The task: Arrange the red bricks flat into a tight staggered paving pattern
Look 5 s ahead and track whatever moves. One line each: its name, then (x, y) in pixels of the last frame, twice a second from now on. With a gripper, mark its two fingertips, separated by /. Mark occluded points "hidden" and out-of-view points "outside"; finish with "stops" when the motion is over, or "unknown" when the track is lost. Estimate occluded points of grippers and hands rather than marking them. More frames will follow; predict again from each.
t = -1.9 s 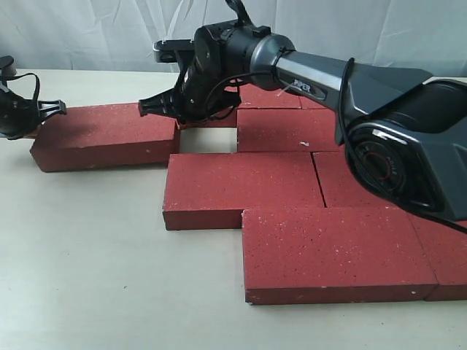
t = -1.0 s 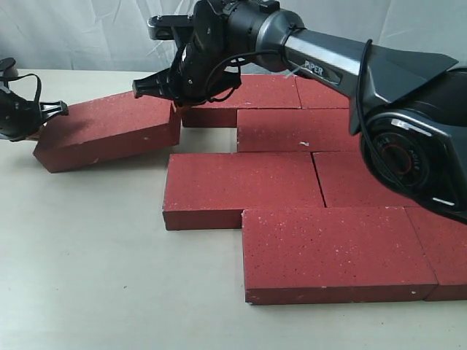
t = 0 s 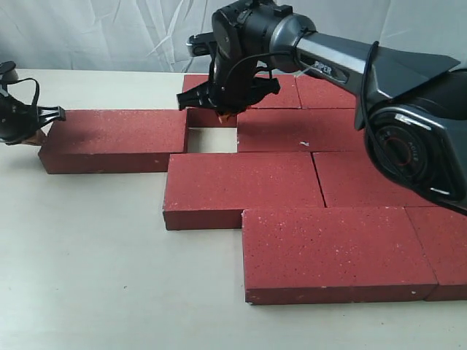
red brick: (115, 140) (136, 140) (157, 140) (169, 140) stops
robot's left gripper: (47, 141)/(47, 141) (74, 143)/(74, 143) (97, 142)/(97, 142) (111, 138)/(112, 138) (87, 145)/(88, 144) (79, 128)/(79, 128) (43, 126)/(43, 126) (15, 121)/(15, 121) (18, 113)/(19, 113) (38, 103)/(38, 103) (39, 97)/(39, 97)
robot's right gripper: (221, 121)/(221, 121) (223, 113)/(223, 113) (221, 112)/(221, 112) (220, 112)/(220, 112) (220, 113)/(220, 113) (214, 118)/(214, 118) (185, 132)/(185, 132) (178, 124)/(178, 124) (196, 140)/(196, 140) (263, 123)/(263, 123) (385, 123)/(385, 123)

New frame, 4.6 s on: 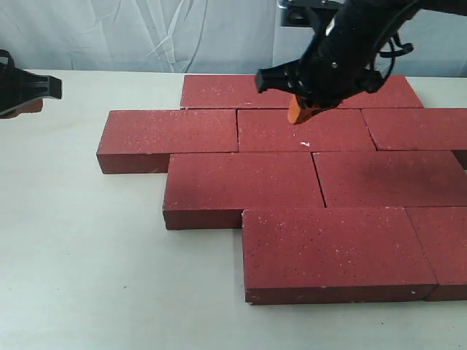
robot's left gripper: (38, 102)/(38, 102) (39, 95)/(40, 95) (27, 97)/(28, 97) outside outside outside outside outside outside outside outside
robot's right gripper: (288, 120)/(288, 120) (393, 125)/(393, 125) (423, 127)/(423, 127) (457, 124)/(457, 124) outside outside outside stops

